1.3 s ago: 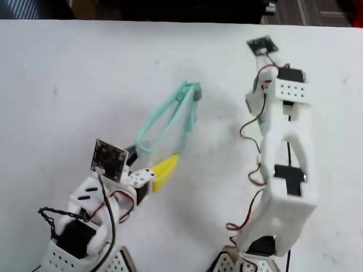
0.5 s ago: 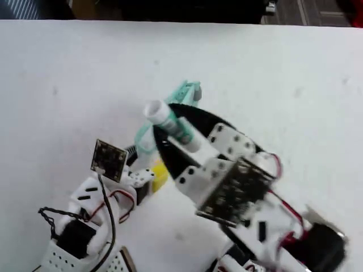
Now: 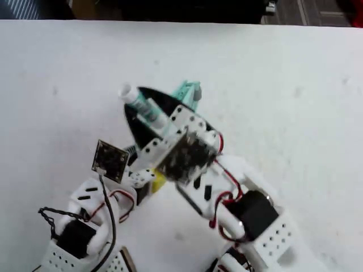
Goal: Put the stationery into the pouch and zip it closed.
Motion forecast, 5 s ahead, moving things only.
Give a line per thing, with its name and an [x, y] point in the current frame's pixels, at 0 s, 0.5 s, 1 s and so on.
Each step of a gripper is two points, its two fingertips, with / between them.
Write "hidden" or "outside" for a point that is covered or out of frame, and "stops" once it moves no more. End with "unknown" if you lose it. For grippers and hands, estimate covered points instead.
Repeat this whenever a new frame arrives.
clear zipper pouch with teal trim: [167, 128] [168, 129] [168, 129] [168, 130] [168, 130] [168, 130] [168, 130] [170, 128] [172, 126] [162, 104] [171, 114]
left gripper: [174, 151]/[178, 155] [174, 151]/[178, 155] [174, 151]/[178, 155] [174, 151]/[178, 155] [174, 151]/[178, 155] [174, 151]/[178, 155] [174, 151]/[178, 155] [162, 150]/[178, 159] [150, 149]/[178, 162] [126, 139]/[160, 147] [126, 138]/[159, 149]
right gripper: [125, 103]/[138, 87] [139, 103]/[157, 83] [153, 102]/[177, 78] [167, 102]/[197, 73] [172, 104]/[195, 88] [180, 108]/[192, 99] [190, 107]/[197, 101] [181, 108]/[188, 103] [173, 110]/[178, 105] [170, 104]/[175, 99] [169, 100]/[174, 94]

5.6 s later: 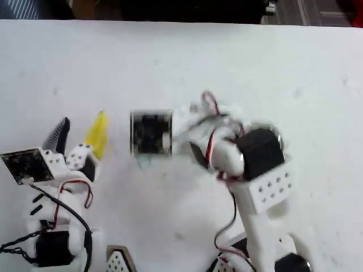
clear zipper pouch with teal trim: [184, 139] [190, 162] [193, 147] [188, 157] [190, 158] [202, 146] [201, 142] [199, 134] [196, 128] [193, 124] [191, 122]
left gripper: [67, 117]/[104, 110] [125, 126]/[159, 132] [122, 139]/[155, 151] [134, 137]/[166, 159] [147, 137]/[175, 170] [161, 149]/[181, 168] [162, 152]/[168, 155] [163, 149]/[169, 153] [162, 146]/[168, 150] [160, 145]/[165, 148] [157, 143]/[163, 147]
right gripper: [171, 137]/[175, 132] [177, 165]/[179, 160] [187, 149]/[189, 143] [176, 157]/[178, 151] [176, 160]/[178, 154] [181, 150]/[184, 144] [179, 142]/[183, 135] [192, 130]/[213, 106] [178, 140]/[199, 118] [164, 145]/[172, 136] [164, 140]/[169, 135]

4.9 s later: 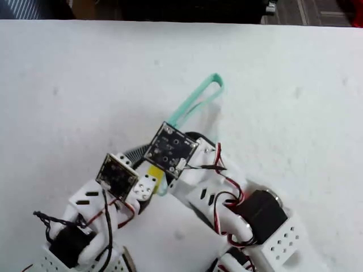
clear zipper pouch with teal trim: [192, 123] [187, 120] [189, 124] [191, 129] [186, 139] [181, 144] [176, 148] [177, 146] [180, 145] [178, 150] [172, 157]
left gripper: [158, 143]/[164, 147] [153, 144]/[158, 148] [160, 143]/[170, 157] [163, 143]/[181, 167] [164, 150]/[172, 157] [166, 150]/[174, 155] [168, 150]/[175, 153] [169, 148]/[176, 151] [168, 148]/[175, 151] [166, 145]/[178, 152] [162, 144]/[176, 152]
right gripper: [164, 142]/[169, 137] [164, 135]/[168, 131] [169, 136]/[173, 131] [179, 134]/[183, 129] [164, 130]/[169, 125] [166, 120]/[171, 115] [168, 110]/[174, 105] [181, 96]/[187, 92] [192, 96]/[197, 91] [191, 105]/[196, 101] [176, 117]/[181, 113]

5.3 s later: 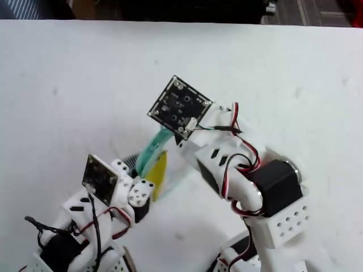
clear zipper pouch with teal trim: [170, 155] [175, 152] [181, 145] [179, 143] [176, 142] [172, 146] [176, 145] [177, 144] [179, 143] stops
left gripper: [161, 147]/[167, 151] [164, 148]/[171, 151] [162, 147]/[169, 150] [161, 147]/[168, 150] [159, 147]/[170, 152] [158, 147]/[177, 158] [161, 143]/[169, 146] [164, 140]/[170, 143] stops
right gripper: [172, 113]/[177, 109] [191, 104]/[196, 100] [212, 91]/[217, 87] [206, 102]/[221, 93] [196, 112]/[217, 100] [173, 122]/[185, 113] [177, 124]/[183, 119] [203, 91]/[208, 87] [223, 74]/[228, 71] [232, 73]/[237, 70] [248, 91]/[283, 79]

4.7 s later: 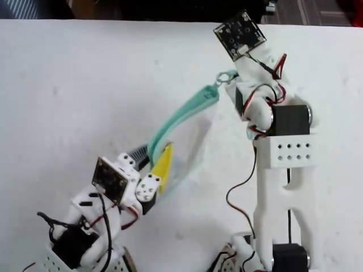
clear zipper pouch with teal trim: [181, 142] [180, 140] [146, 110] [150, 88] [162, 115] [173, 142] [174, 150] [175, 158] [176, 164] [176, 164] [181, 164]
left gripper: [166, 140]/[172, 142] [164, 141]/[170, 143] [140, 110]/[146, 114] [145, 83]/[151, 87] [174, 113]/[180, 117] [203, 143]/[210, 147] [174, 121]/[188, 129] [145, 99]/[165, 110] [120, 88]/[144, 101] [111, 120]/[127, 128] [107, 139]/[119, 144]
right gripper: [234, 74]/[239, 71] [258, 102]/[313, 83] [261, 142]/[280, 138] [258, 159]/[271, 158] [262, 160]/[275, 160] [267, 160]/[279, 162] [267, 161]/[279, 162] [267, 161]/[279, 162] [267, 161]/[279, 163] [268, 164]/[280, 165] [270, 165]/[281, 167]

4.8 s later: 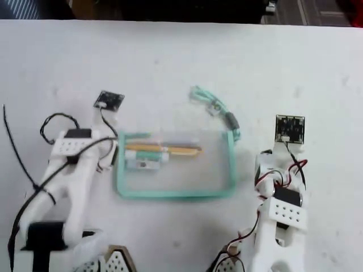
clear zipper pouch with teal trim: [176, 164] [187, 165] [198, 165] [194, 165] [179, 166] [176, 166] stops
white and teal glue stick: [147, 156] [158, 156] [169, 155] [165, 156] [150, 158] [147, 158] stops
orange pen: [163, 150] [174, 150] [186, 150] [182, 150] [166, 151] [163, 151] stops
purple pen: [163, 144] [174, 144] [185, 144] [181, 144] [166, 145] [163, 146] stops
white eraser: [143, 165] [154, 165] [165, 164] [161, 165] [146, 166] [143, 167] stops
left gripper: [105, 139]/[117, 144] [110, 139]/[121, 143] [115, 139]/[124, 142] [110, 133]/[115, 135] [114, 134]/[119, 136] [106, 106]/[113, 107] [76, 69]/[83, 70] outside outside outside outside
right gripper: [269, 165]/[280, 167] [273, 165]/[283, 167] [277, 164]/[285, 167] [264, 155]/[271, 155] [246, 152]/[253, 152] [255, 133]/[261, 131] [268, 107]/[275, 106] [287, 131]/[295, 130] outside outside outside

